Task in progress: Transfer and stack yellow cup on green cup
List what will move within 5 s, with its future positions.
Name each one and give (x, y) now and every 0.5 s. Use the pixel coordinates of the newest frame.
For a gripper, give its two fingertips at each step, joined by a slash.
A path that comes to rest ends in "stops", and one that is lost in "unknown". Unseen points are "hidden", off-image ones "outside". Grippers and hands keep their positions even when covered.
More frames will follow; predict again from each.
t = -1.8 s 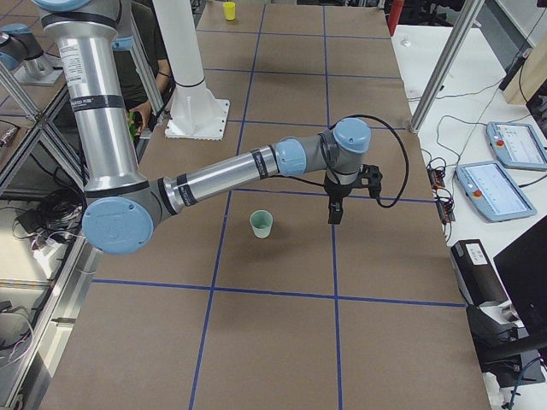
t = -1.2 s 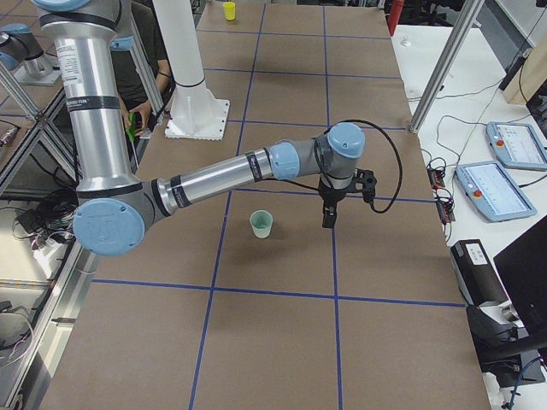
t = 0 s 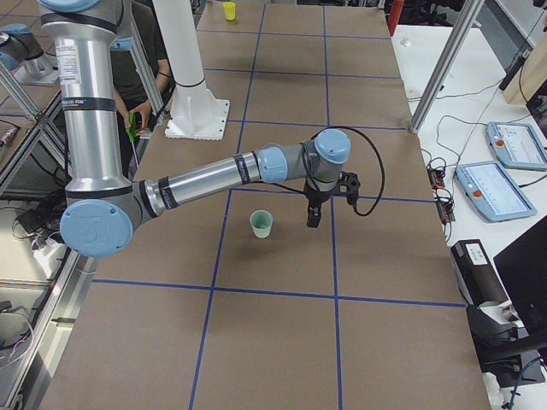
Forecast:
robot's left gripper: outside outside/(293, 1) outside/(285, 4) (273, 5)/(286, 9) (264, 10)/(278, 13) (253, 9)/(266, 10) (246, 10)/(259, 9) (239, 12)/(252, 11) (236, 11)/(248, 9) (233, 10)/(244, 8) (230, 11)/(241, 8)
robot's right gripper: (311, 199)/(310, 224) (308, 195)/(308, 220) (307, 192)/(308, 216) (304, 189)/(306, 213) (301, 187)/(305, 210) (304, 187)/(308, 209) (304, 188)/(308, 210) (303, 188)/(307, 210) (302, 187)/(306, 209) (302, 184)/(306, 206) (301, 183)/(306, 205)

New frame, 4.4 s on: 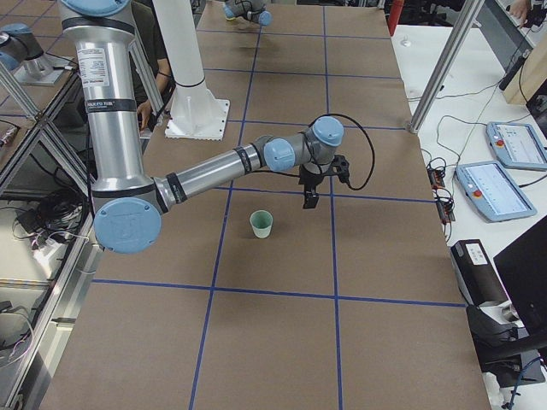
robot's left gripper: (234, 10)/(245, 8) (230, 11)/(241, 8) (229, 10)/(240, 7) (228, 10)/(239, 6) (228, 9)/(237, 6) (228, 6)/(235, 3) outside outside outside outside (309, 8)/(318, 11)
robot's right gripper: (302, 184)/(306, 207) (301, 183)/(306, 205) (301, 181)/(305, 203) (300, 179)/(305, 201) (299, 177)/(304, 199) (297, 176)/(302, 198) (297, 174)/(301, 196) (296, 171)/(299, 193) (297, 167)/(299, 190) (300, 164)/(302, 186) (310, 157)/(314, 179)

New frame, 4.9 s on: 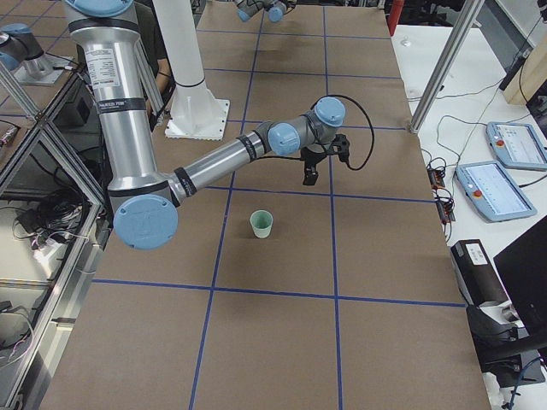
yellow cup: hidden hidden (342, 63) (328, 75) (314, 86) (300, 98) (296, 104) (295, 105) (294, 106) (293, 107) (299, 107)
robot's left gripper: (305, 6)/(315, 9) (337, 26)/(345, 31) (345, 60)/(347, 68) (330, 93)/(322, 99) (313, 104)/(301, 107) (308, 102)/(294, 104) (307, 102)/(294, 104) stops
robot's right gripper: (309, 157)/(313, 179) (316, 159)/(320, 181) (323, 152)/(329, 173) (327, 146)/(333, 167) (323, 134)/(330, 154) (317, 113)/(322, 133) (310, 101)/(314, 121) (304, 98)/(308, 118) (301, 100)/(304, 117) (299, 102)/(302, 115) (299, 106)/(300, 110)

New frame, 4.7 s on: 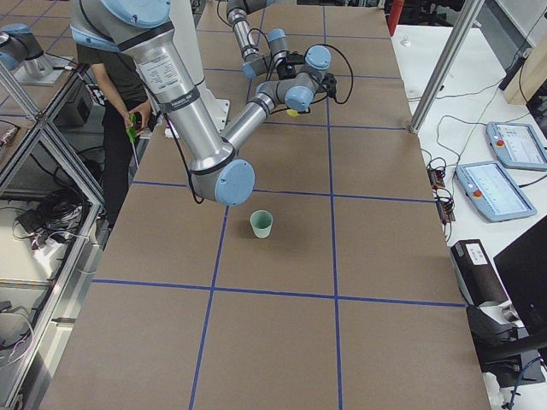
yellow cup: (293, 107) (302, 107) (311, 107) (319, 108) (299, 145) (279, 183) (266, 207) (264, 215) stops
robot's left gripper: (304, 105)/(290, 106) (305, 104)/(291, 106) (307, 102)/(289, 104) (307, 102)/(289, 104) (313, 101)/(297, 105) (314, 103)/(299, 108) (313, 104)/(299, 108) (312, 105)/(298, 109) (312, 105)/(297, 109) (316, 103)/(303, 109) (342, 92)/(336, 99)
robot's right gripper: (299, 103)/(301, 113) (298, 106)/(299, 109) (300, 107)/(300, 108) (321, 119)/(321, 120) (302, 167)/(302, 167) (269, 194)/(269, 195) (258, 210)/(257, 211) (256, 216)/(255, 217) (256, 217)/(255, 219) (265, 206)/(259, 224) (299, 192)/(294, 216)

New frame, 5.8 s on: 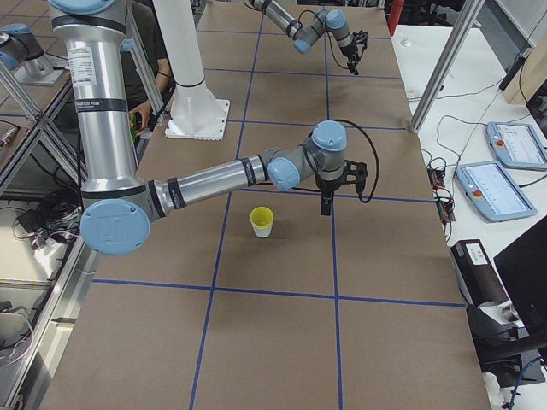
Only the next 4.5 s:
robot's left gripper: (364, 48)/(361, 61) (362, 12)/(358, 21) outside/(345, 5) outside/(334, 3) outside/(330, 3) stops
robot's right gripper: (335, 192)/(333, 216) (355, 197)/(354, 221) (361, 196)/(359, 222) (352, 202)/(349, 228) (343, 206)/(340, 232) (341, 203)/(339, 229) (340, 201)/(339, 227) (339, 194)/(338, 219) (339, 190)/(339, 215) (338, 189)/(340, 213)

